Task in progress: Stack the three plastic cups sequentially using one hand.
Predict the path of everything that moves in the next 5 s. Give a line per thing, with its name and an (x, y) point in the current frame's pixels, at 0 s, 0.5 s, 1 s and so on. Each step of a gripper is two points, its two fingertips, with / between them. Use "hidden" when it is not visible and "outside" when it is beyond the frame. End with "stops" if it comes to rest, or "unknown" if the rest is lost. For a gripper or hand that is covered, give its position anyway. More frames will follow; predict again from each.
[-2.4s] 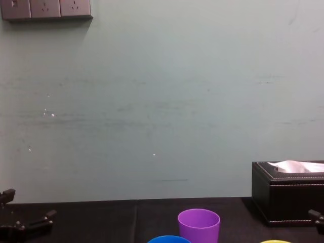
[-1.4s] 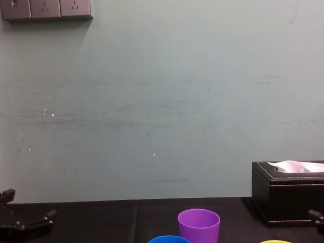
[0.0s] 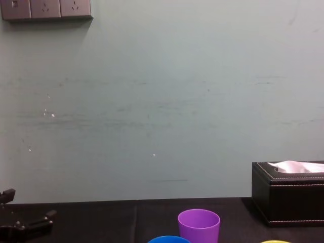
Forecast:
yellow-green plastic cup: (274, 242) (274, 242) (274, 242) (274, 242) (274, 242) (274, 242) (274, 242) (274, 242) (272, 242) (272, 242) (265, 234)

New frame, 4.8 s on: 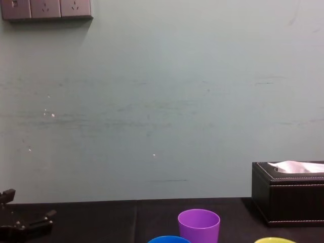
yellow-green plastic cup: (273, 242) (253, 220) (233, 197) (214, 175) (205, 178) (203, 183) (202, 188) (201, 194) (199, 201) (199, 212) (198, 222)
right gripper: outside outside outside (193, 172)/(215, 165) (185, 175)/(206, 169) (183, 180)/(204, 173) (182, 185)/(202, 178) (181, 192)/(201, 184) (180, 200)/(200, 192) (179, 203)/(201, 194) (180, 198)/(207, 188)

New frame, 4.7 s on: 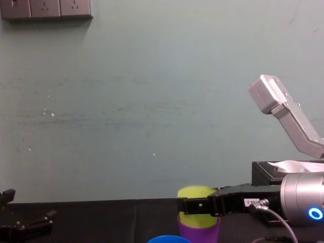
yellow-green plastic cup: (198, 217) (198, 225) (198, 230) stops
right gripper: (179, 205)/(202, 194) (182, 193)/(211, 183) (193, 193)/(227, 182) (219, 219)/(252, 210) (234, 242)/(268, 242) outside outside outside outside outside outside

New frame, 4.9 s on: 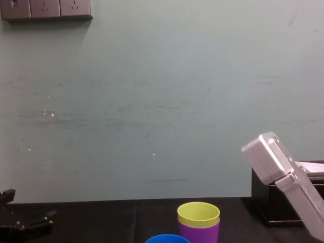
blue plastic cup: (168, 242) (169, 242) (169, 242) (169, 242) (169, 242) (177, 220) (186, 191) (196, 162) (196, 171) (195, 183) (197, 192)
right gripper: outside outside outside outside outside outside outside (183, 161)/(206, 151) (183, 170)/(205, 160) (182, 182)/(203, 172) (183, 191)/(205, 181)

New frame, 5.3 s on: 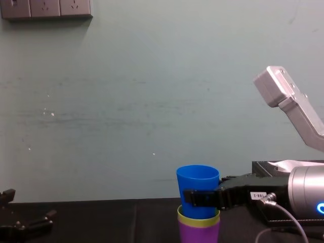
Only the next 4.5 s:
blue plastic cup: (198, 196) (198, 213) (198, 224) stops
right gripper: (185, 196)/(207, 185) (183, 197)/(211, 183) (184, 193)/(216, 178) (211, 183)/(249, 172) (241, 199)/(284, 190) (254, 222)/(299, 212) stops

